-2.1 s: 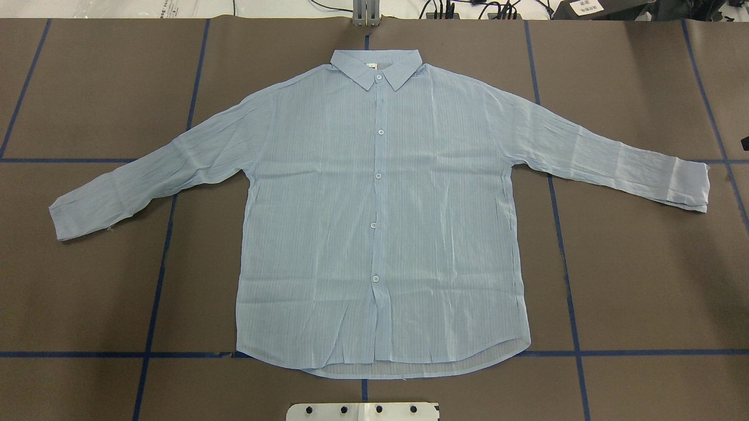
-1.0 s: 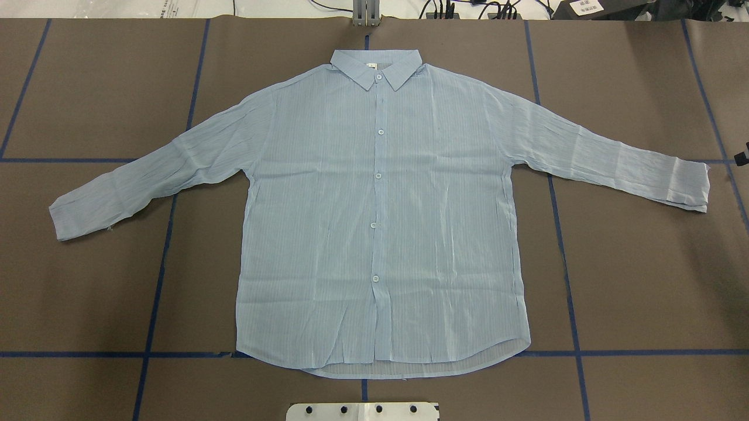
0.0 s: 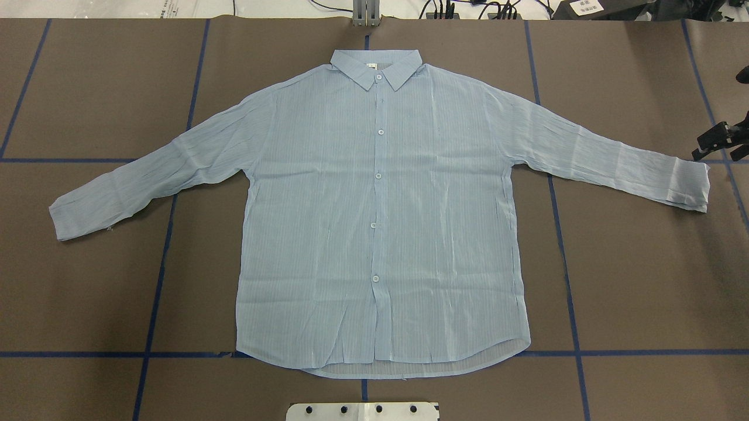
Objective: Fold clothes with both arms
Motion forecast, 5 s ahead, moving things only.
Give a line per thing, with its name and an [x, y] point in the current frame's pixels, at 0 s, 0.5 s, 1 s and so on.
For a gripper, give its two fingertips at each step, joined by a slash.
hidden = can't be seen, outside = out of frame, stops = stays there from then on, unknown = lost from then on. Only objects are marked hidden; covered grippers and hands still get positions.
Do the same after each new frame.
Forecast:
robot's right gripper: [695, 157]/[731, 158] [691, 169]/[725, 169] [690, 171]/[722, 172] [688, 170]/[718, 171] [691, 169]/[709, 169] [693, 170]/[707, 171] [690, 169]/[712, 170] [695, 172]/[708, 172] [690, 158]/[690, 158] [636, 148]/[637, 148] [513, 153]/[513, 153]

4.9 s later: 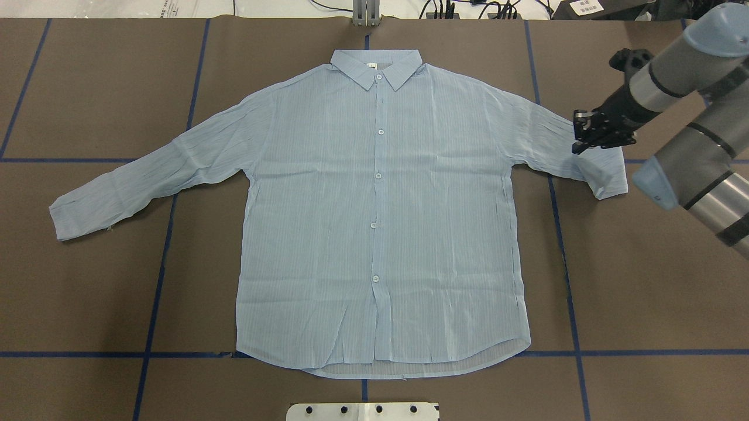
light blue button-up shirt: [372, 214] [361, 216] stops
robot's left gripper: outside outside outside outside outside outside/[29, 155] [26, 182]/[60, 185] [37, 194]/[68, 197] [45, 204]/[74, 207] [49, 206]/[72, 209] [75, 199]/[76, 199]
robot's right gripper: [532, 152]/[532, 152] [405, 140]/[405, 140] [309, 134]/[309, 134] [290, 132]/[290, 133] [280, 120]/[289, 128] [263, 107]/[295, 135] [296, 106]/[328, 137] [323, 106]/[355, 137] [329, 107]/[361, 138] [331, 109]/[362, 139] [335, 111]/[367, 141]

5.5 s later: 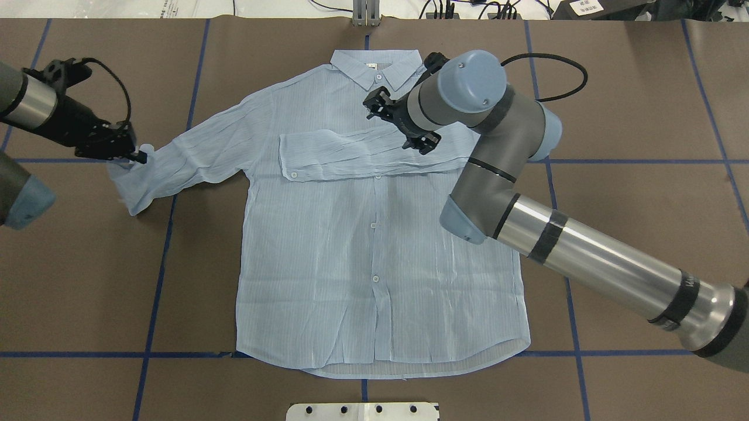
light blue button-up shirt: [360, 218] [371, 218] [382, 222] stops
robot's left gripper: [145, 162]/[145, 162] [280, 147]/[280, 147] [395, 138]/[395, 137] [443, 139]/[444, 138] [454, 144]/[473, 128] [390, 169]/[423, 143] [347, 157]/[379, 133] [343, 150]/[374, 126] [337, 152]/[369, 127] [332, 154]/[363, 129] [330, 154]/[361, 130]
robot's right gripper: [372, 116]/[404, 144] [456, 117]/[490, 139] [537, 117]/[572, 134] [560, 127]/[595, 143] [552, 154]/[588, 170] [513, 220]/[550, 238] [490, 282]/[528, 303] [505, 315]/[540, 336] [509, 322]/[537, 340] [509, 328]/[535, 343] [513, 334]/[531, 345]

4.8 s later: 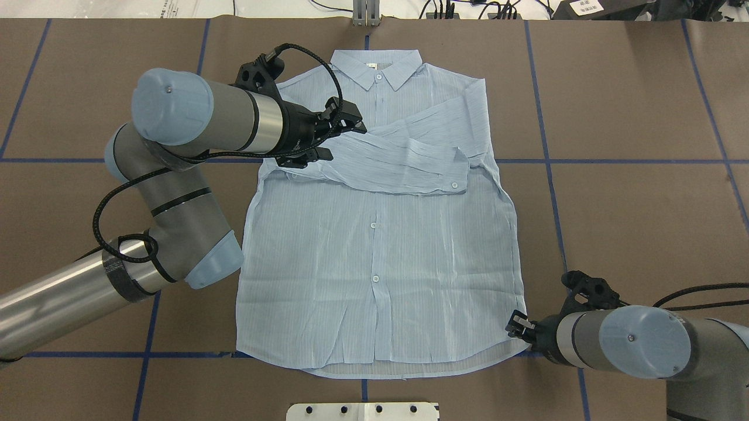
light blue button-up shirt: [382, 222] [382, 222] [382, 222] [382, 222] [382, 222] [382, 222] [382, 222] [382, 222] [382, 223] [383, 237] [385, 238]
robot's left gripper: [332, 153]/[363, 129] [324, 158]/[355, 134] [303, 204]/[333, 183] [251, 290]/[284, 274] [233, 330]/[263, 317] [235, 353]/[263, 341] [236, 355]/[259, 344] [249, 345]/[249, 345] [252, 348]/[253, 348] [249, 364]/[249, 364] [243, 338]/[244, 337]
robot's right gripper: [511, 331]/[533, 345] [524, 342]/[527, 344] [529, 342]/[529, 342] [526, 341]/[526, 341] [523, 340]/[523, 340] [523, 340]/[523, 340] [523, 340]/[523, 340] [522, 340]/[522, 340] [524, 339]/[524, 339] [535, 355]/[535, 355] [547, 333]/[547, 333]

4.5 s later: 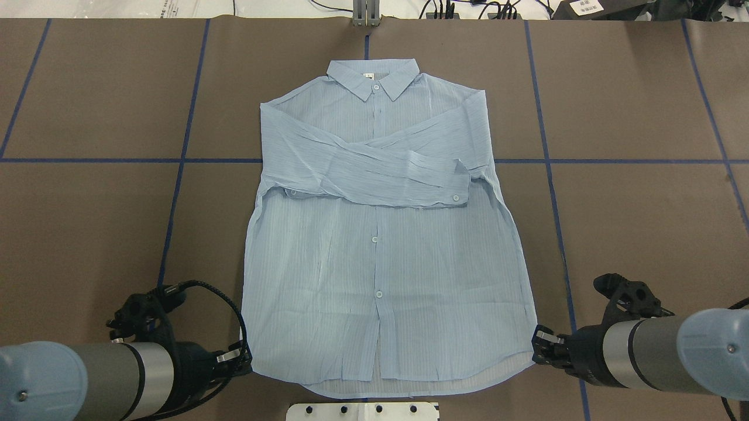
light blue button-up shirt: [383, 237] [385, 238] [382, 197] [379, 172] [378, 166] [377, 158] [377, 154] stops
robot's left gripper: [248, 364]/[248, 364] [244, 335]/[244, 335] [244, 233]/[245, 232] [223, 177]/[223, 177] [242, 138]/[242, 137] [247, 118]/[248, 118] [252, 112]/[252, 112] [250, 114]/[250, 113] [250, 111]/[251, 111] [250, 111]/[251, 110] [232, 111]/[254, 102]
robot's right gripper: [535, 355]/[536, 355] [547, 331]/[547, 331] [546, 257]/[546, 257] [528, 185]/[528, 185] [509, 146]/[509, 146] [500, 120]/[500, 120] [493, 104]/[493, 104] [492, 104]/[492, 104] [500, 108]/[500, 108] [497, 106]/[498, 107] [481, 94]/[497, 108]

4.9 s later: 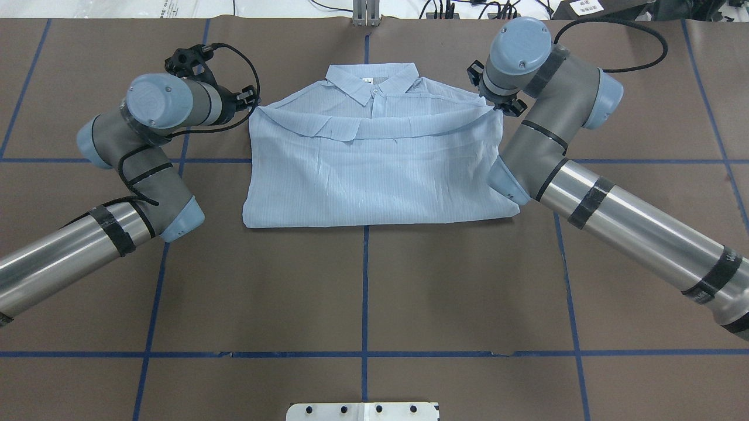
light blue button-up shirt: [377, 151] [377, 151] [377, 151] [377, 151] [376, 152] [395, 178] [424, 227] [445, 289] stops
robot's left gripper: [235, 111]/[254, 103] [231, 110]/[254, 100] [231, 110]/[255, 100] [232, 109]/[256, 99] [232, 109]/[256, 99] [233, 109]/[256, 99] [245, 104]/[269, 93] [265, 137]/[287, 121] [290, 204]/[316, 183] [288, 237]/[314, 217] [280, 252]/[305, 233]
robot's right gripper: [483, 95]/[496, 107] [482, 122]/[513, 149] [490, 165]/[519, 195] [491, 188]/[519, 217] [499, 202]/[504, 207] [513, 227]/[513, 227] [522, 343]/[523, 343] outside [500, 300]/[534, 335] [498, 214]/[530, 253] [500, 208]/[531, 245]

